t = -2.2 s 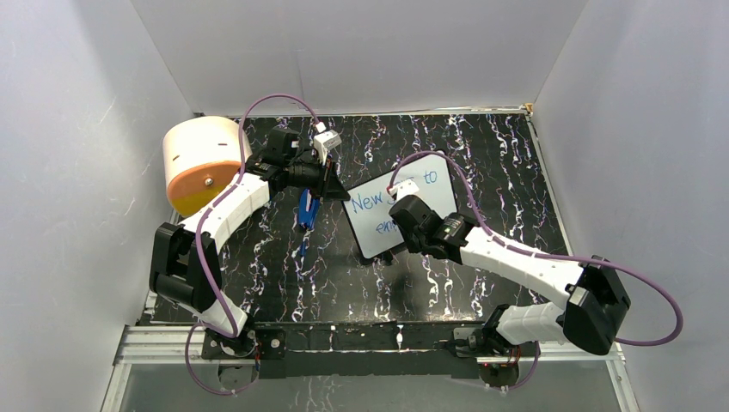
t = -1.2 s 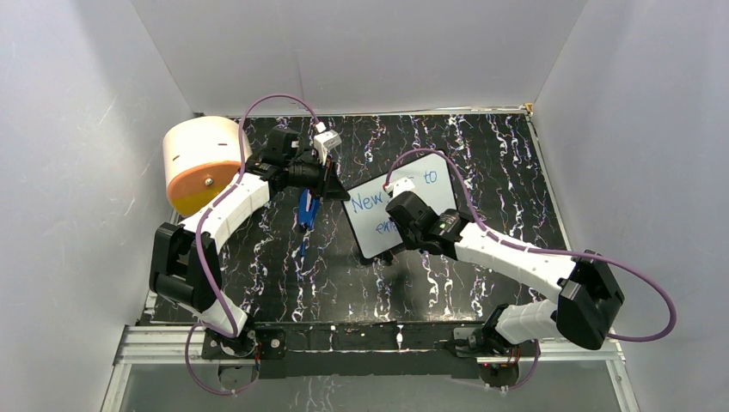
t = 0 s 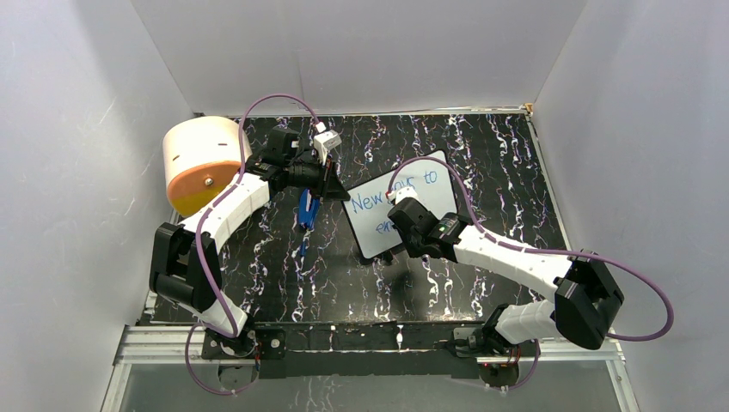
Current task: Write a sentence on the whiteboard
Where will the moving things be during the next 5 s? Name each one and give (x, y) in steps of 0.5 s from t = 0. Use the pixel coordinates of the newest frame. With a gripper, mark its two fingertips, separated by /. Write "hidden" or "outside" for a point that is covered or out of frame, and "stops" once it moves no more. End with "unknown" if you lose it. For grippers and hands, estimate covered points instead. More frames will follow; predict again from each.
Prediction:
marker pen: (407, 238) (407, 238) (406, 236) (406, 234) (408, 232) (413, 230) (418, 229) stops
robot's right gripper: (412, 245)/(416, 243) (413, 244)/(416, 242) (412, 241)/(415, 239) (411, 238)/(415, 236) (413, 233)/(417, 232) (414, 230)/(418, 228) (417, 229)/(421, 228) stops

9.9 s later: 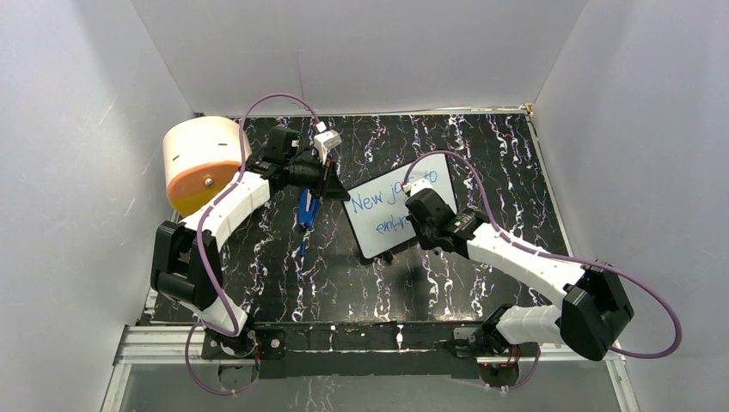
marker pen: (421, 234) (424, 229) (423, 228) (423, 230) (424, 233) (427, 230) (430, 227) (431, 225) stops
robot's right gripper: (424, 237)/(428, 235) (426, 229)/(429, 228) (424, 228)/(427, 226) (423, 231)/(426, 229) (424, 234)/(427, 233) (428, 233)/(432, 232) (430, 229)/(434, 228) (431, 227)/(434, 226) stops

